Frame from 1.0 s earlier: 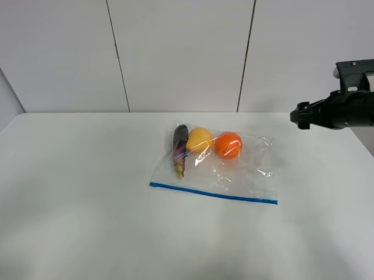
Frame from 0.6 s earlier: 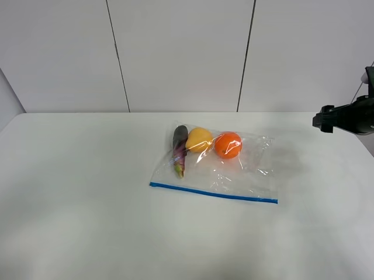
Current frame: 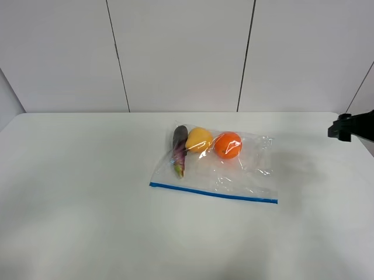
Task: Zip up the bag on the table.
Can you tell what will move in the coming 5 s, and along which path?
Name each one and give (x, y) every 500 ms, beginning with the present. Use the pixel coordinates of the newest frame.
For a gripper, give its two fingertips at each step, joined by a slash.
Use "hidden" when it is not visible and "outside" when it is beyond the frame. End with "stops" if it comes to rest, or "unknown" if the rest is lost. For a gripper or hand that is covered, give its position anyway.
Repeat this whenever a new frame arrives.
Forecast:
black robot gripper: (329, 131)/(330, 135) (336, 124)/(338, 128) (345, 125)/(346, 129) (360, 126)/(361, 131) outside outside outside outside outside outside outside

